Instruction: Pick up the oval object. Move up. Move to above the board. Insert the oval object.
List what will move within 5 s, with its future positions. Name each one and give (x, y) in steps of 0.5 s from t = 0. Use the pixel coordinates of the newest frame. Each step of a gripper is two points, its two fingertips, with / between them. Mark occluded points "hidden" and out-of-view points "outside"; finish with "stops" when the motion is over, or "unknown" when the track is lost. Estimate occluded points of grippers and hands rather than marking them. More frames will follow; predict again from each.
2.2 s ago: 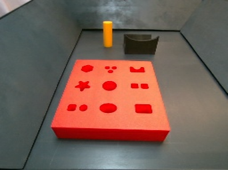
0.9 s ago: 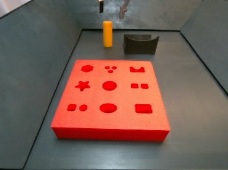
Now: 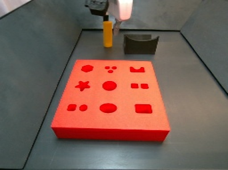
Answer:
orange oval peg: (108, 34) (108, 34) (108, 34) (108, 33) (108, 34) (109, 32) (110, 24) (113, 15) (116, 7) (116, 3) (115, 1)
gripper: (116, 35)/(107, 26) (114, 33)/(109, 24) (108, 32)/(104, 23) (108, 29)/(106, 25) (108, 29)/(106, 25) (110, 29)/(108, 25) (110, 19)/(108, 15) (113, 7)/(111, 4) outside outside outside

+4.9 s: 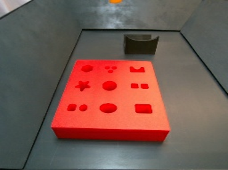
orange oval peg: (115, 1) (112, 1) (109, 1) (108, 6) (107, 11) (106, 18) (104, 35) (104, 50) (108, 54) (112, 59) (113, 63)
gripper: outside outside outside outside outside (118, 1)/(96, 0) (116, 25)/(95, 25) (115, 39)/(95, 40) (119, 44)/(100, 45) (122, 49)/(104, 50) (124, 54)/(107, 55)

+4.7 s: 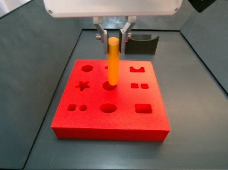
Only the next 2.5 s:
orange oval peg: (113, 61) (113, 64) (112, 66) (111, 67) (109, 73) (107, 79)
gripper: (124, 52)/(106, 53) (124, 55)/(107, 56) (123, 57)/(106, 58) (121, 59)/(104, 60) (120, 62)/(103, 62) (117, 71)/(100, 72)

